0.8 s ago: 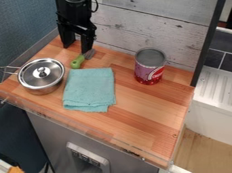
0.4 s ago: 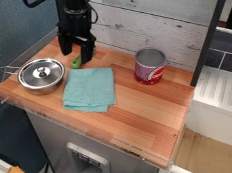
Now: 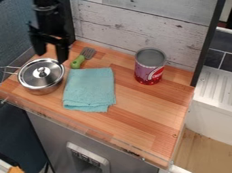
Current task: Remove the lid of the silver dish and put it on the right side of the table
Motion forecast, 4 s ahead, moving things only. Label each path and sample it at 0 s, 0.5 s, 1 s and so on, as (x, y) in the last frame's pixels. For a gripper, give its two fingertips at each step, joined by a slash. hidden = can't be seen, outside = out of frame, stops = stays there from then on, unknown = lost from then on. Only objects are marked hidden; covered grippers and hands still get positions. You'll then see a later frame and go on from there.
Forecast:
silver lid with knob: (41, 73) (41, 72) (40, 72) (47, 68) (58, 61) (104, 84) (135, 105) (141, 112) (142, 116)
black robot gripper: (41, 55)/(62, 63) (38, 63)/(53, 69) (35, 70)/(44, 74) (40, 70)/(47, 73) (51, 64)/(57, 66) (95, 85)/(102, 89) (126, 103)/(132, 109) (132, 109)/(137, 115) (131, 106)/(140, 118)

